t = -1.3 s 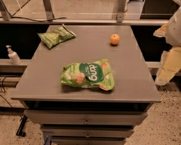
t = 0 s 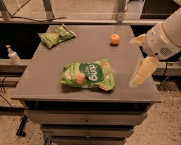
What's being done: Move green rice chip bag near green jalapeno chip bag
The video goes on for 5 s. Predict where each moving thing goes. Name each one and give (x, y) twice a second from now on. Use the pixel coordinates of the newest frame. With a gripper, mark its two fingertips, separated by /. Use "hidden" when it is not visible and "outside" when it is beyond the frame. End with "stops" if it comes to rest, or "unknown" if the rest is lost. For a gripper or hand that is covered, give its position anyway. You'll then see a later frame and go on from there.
green rice chip bag: (88, 75) (88, 75) (88, 75) (89, 73) (92, 67) (94, 61) (96, 59) (99, 58) (98, 47) (90, 35) (79, 33)
robot gripper with yellow fingers: (132, 85)/(131, 42) (110, 88)/(109, 48) (93, 87)/(93, 52) (85, 81)/(86, 53) (88, 71)/(89, 51) (91, 61)/(91, 49) (93, 58)/(93, 48) (96, 57)/(96, 47) (96, 46)/(95, 36) (89, 35)/(85, 25) (78, 33)/(73, 24)

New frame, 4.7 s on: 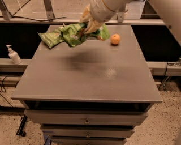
green rice chip bag: (85, 33) (76, 33) (73, 35) (73, 36) (74, 37) (75, 38) (75, 38) (75, 36) stops
robot gripper with yellow fingers: (84, 33)/(80, 23) (75, 33)/(69, 25) (72, 34)/(66, 27) (71, 36)/(66, 29) (73, 38)/(68, 31) (75, 40)/(69, 32) (78, 44)/(69, 32) (86, 47)/(65, 19) (92, 45)/(70, 10) (96, 54)/(85, 13) (101, 64)/(103, 21)

